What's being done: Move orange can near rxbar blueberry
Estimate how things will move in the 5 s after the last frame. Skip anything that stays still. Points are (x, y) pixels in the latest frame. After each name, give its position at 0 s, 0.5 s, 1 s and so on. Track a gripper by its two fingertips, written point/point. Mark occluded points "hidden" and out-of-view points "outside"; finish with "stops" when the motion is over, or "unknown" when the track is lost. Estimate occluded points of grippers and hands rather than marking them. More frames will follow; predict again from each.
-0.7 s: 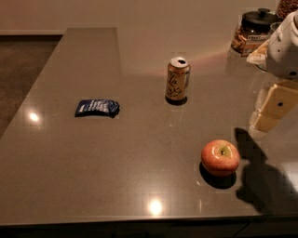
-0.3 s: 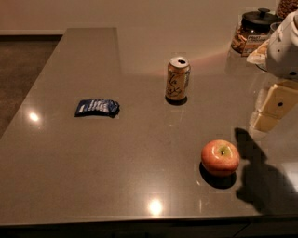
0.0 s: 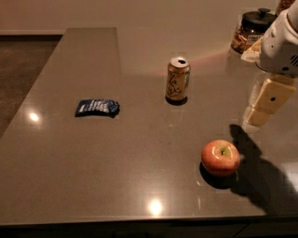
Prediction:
orange soda can: (178, 80) (178, 80) (178, 80) (178, 80) (178, 80) (176, 79) (170, 76) (160, 74) (146, 78) (135, 85) (130, 91)
robot gripper: (249, 129)/(243, 57) (226, 114)/(227, 52) (206, 100)/(214, 47) (188, 89)/(202, 44) (176, 87)/(189, 53) (168, 85)/(177, 60) (163, 79)/(170, 59) (153, 75)/(160, 57) (138, 79)/(146, 61) (128, 86)/(135, 67) (122, 93)/(129, 73)

